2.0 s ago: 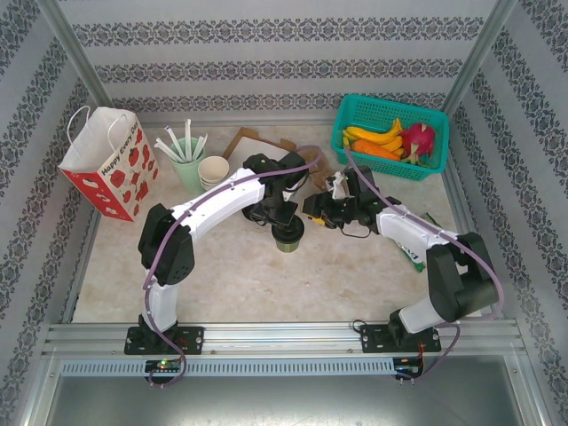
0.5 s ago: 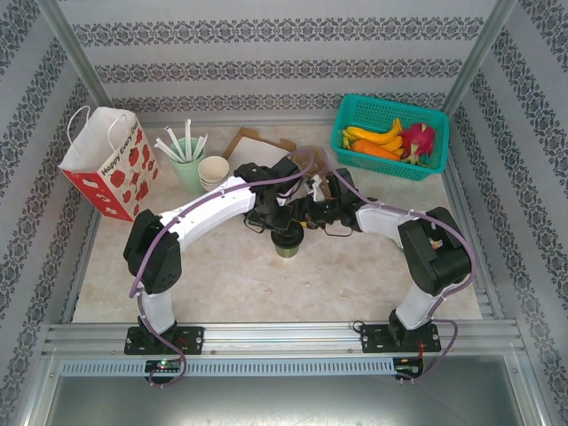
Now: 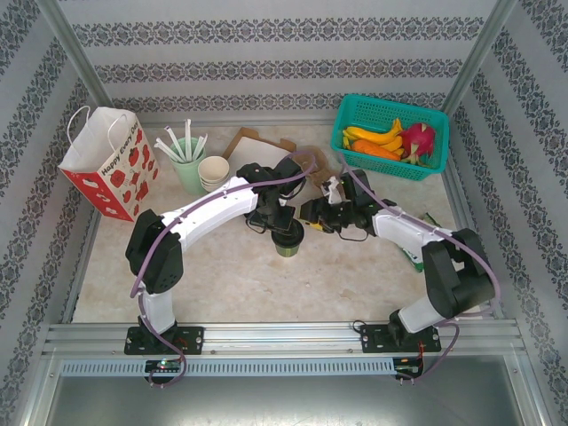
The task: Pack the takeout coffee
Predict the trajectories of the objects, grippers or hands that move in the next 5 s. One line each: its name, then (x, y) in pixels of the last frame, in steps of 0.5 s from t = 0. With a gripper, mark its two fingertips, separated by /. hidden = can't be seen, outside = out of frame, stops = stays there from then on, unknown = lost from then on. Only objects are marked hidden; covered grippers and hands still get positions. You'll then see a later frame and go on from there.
robot's left gripper: (277, 229)/(277, 229) (277, 229)/(277, 229) (277, 229)/(277, 229) (277, 229)/(278, 229) (276, 228)/(277, 228) (276, 226)/(276, 226) (277, 225)/(277, 225) (277, 225)/(277, 225) (275, 222)/(281, 223) (255, 209)/(275, 208) (217, 229)/(248, 218)
robot's right gripper: (297, 217)/(306, 223) (302, 225)/(311, 231) (304, 223)/(313, 229) (301, 229)/(310, 235) (300, 227)/(309, 232) (300, 223)/(313, 230) (296, 221)/(309, 227) (290, 229)/(302, 234) (289, 228)/(301, 233) (288, 226)/(302, 231) (286, 220)/(308, 227)

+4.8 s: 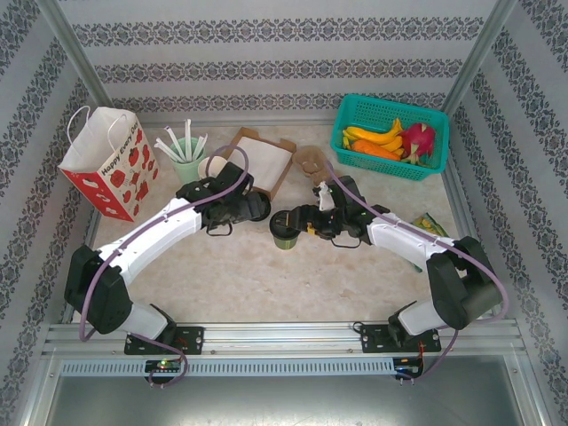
green coffee cup with black lid: (285, 230) (285, 230) (285, 230) (285, 230) (288, 228) (306, 219) (347, 205) (364, 180) (359, 173) stops
robot's left gripper: (223, 218)/(254, 209) (224, 236)/(254, 224) (230, 240)/(259, 229) (231, 240)/(260, 229) (231, 240)/(260, 229) (234, 230)/(263, 217) (225, 211)/(254, 201) (218, 209)/(247, 198) (214, 208)/(243, 196) (211, 207)/(240, 194) (201, 203)/(229, 188)
robot's right gripper: (287, 223)/(304, 230) (283, 221)/(308, 224) (276, 226)/(303, 224) (272, 226)/(299, 223) (274, 229)/(297, 225) (285, 218)/(308, 217) (335, 198)/(358, 203) (355, 170)/(376, 178) (351, 162)/(372, 172) (350, 158)/(374, 170) (361, 150)/(389, 163)

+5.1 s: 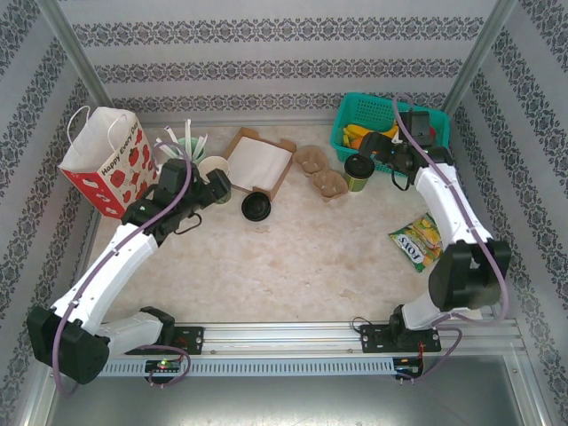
red and white paper bag: (112, 163) (112, 163) (112, 163) (112, 163) (116, 170) (126, 185) (145, 213) (202, 225) (224, 224) (245, 222) (254, 221)
robot's left gripper: (195, 198)/(223, 181) (142, 176)/(170, 153) (64, 196)/(82, 160) (83, 197)/(96, 164) (89, 186)/(93, 179) (93, 191)/(93, 190) (104, 212)/(104, 212) (160, 223)/(160, 223) (203, 220)/(207, 218) (204, 216)/(231, 203) (189, 199)/(223, 188)
robot's right gripper: (368, 147)/(396, 160) (375, 157)/(405, 169) (376, 155)/(407, 166) (377, 158)/(409, 169) (378, 160)/(409, 171) (377, 154)/(408, 166) (371, 156)/(401, 169) (359, 160)/(388, 171) (342, 160)/(370, 170) (312, 160)/(337, 174) (301, 175)/(327, 188)

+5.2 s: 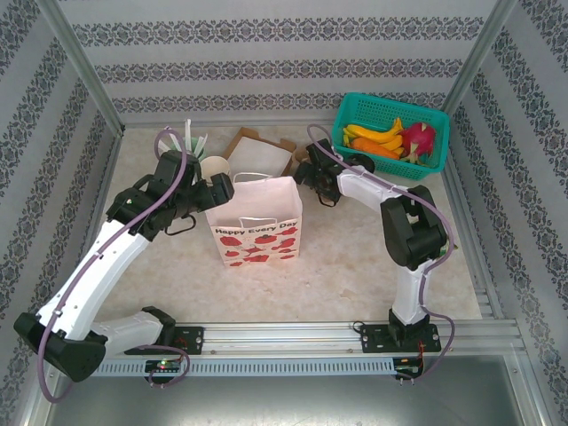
red and white paper bag: (254, 221) (254, 221) (254, 221) (254, 221) (254, 221) (254, 221) (261, 221) (264, 221) (266, 219) (276, 213) (283, 208)
brown cardboard cup carrier: (320, 172) (333, 188) (351, 217) (355, 220) (358, 222) (361, 222) (363, 220) (363, 216) (361, 205) (347, 167) (306, 150)
robot's left gripper: (193, 198)/(226, 188) (197, 197)/(231, 188) (197, 196)/(231, 188) (194, 187)/(228, 180) (192, 185)/(227, 179) (194, 185)/(229, 180) (219, 172)/(249, 186) (221, 168)/(246, 193) (262, 166)/(266, 172) (261, 160)/(261, 160) (269, 166)/(269, 165)
robot's right gripper: (302, 178)/(328, 191) (314, 201)/(340, 215) (336, 232)/(365, 241) (351, 222)/(373, 233) (351, 222)/(362, 228) (357, 226)/(360, 227) (362, 222)/(363, 222) (363, 216)/(364, 216) (359, 210)/(360, 210) (350, 164)/(350, 165) (315, 145)/(316, 145)

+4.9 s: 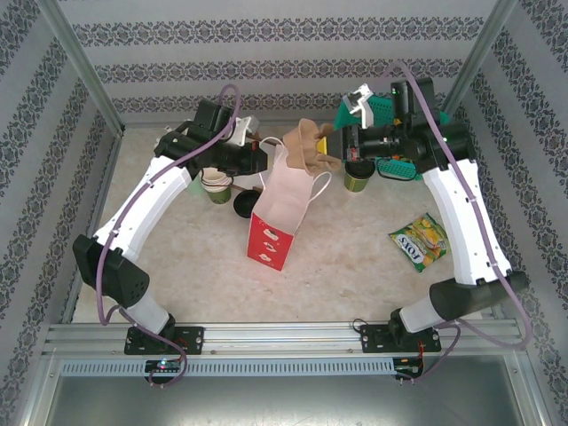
brown cardboard cup carrier: (312, 149) (281, 153) (287, 185) (292, 209) (295, 207) (297, 205) (298, 202) (299, 204) stops
robot's left gripper: (268, 166)/(268, 165) (268, 165)/(268, 165) (261, 162)/(262, 162) (270, 161)/(271, 161) (273, 162)/(274, 162) (267, 156)/(267, 156) (267, 150)/(267, 150) (269, 148)/(269, 148) (261, 157)/(270, 158) (286, 195)/(296, 227) (319, 219)/(319, 252)
robot's right gripper: (320, 148)/(320, 149) (289, 153)/(289, 153) (293, 185)/(294, 185) (292, 209)/(293, 208) (302, 202)/(303, 201) (304, 205)/(305, 205) (304, 197)/(305, 197) (303, 210)/(304, 209) (300, 211)/(300, 210) stops

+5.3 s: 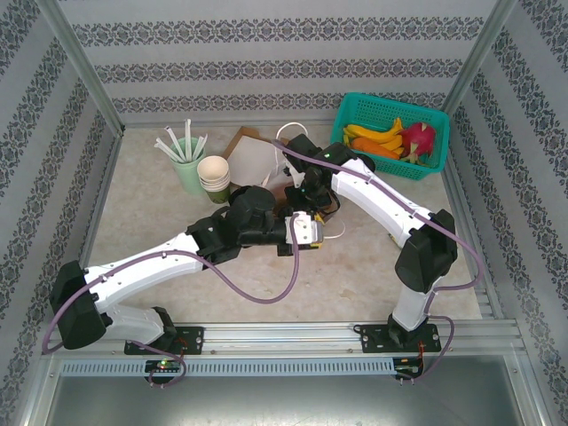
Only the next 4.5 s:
red and white paper bag: (289, 201) (292, 207) (295, 212) (297, 217) (296, 216) (294, 215) (295, 215) stops
brown cardboard cup carrier: (299, 208) (299, 212) (298, 216) (298, 219) (297, 219) (296, 218) (296, 219) (297, 223) (300, 227) (300, 230)
robot's left gripper: (323, 226)/(324, 238) (325, 226)/(325, 226) (323, 219)/(324, 227) (294, 206)/(299, 228) (250, 161)/(264, 171) (261, 157)/(269, 161) (269, 162)/(269, 162) (269, 157)/(269, 157) (268, 156)/(268, 156) (264, 146)/(274, 151)
robot's right gripper: (298, 212)/(299, 212) (299, 218)/(299, 217) (301, 227)/(302, 227) (300, 228)/(301, 228) (300, 227)/(300, 227) (298, 225)/(298, 225) (298, 225)/(299, 225) (299, 229)/(300, 229) (301, 237)/(301, 236) (301, 240)/(302, 240)

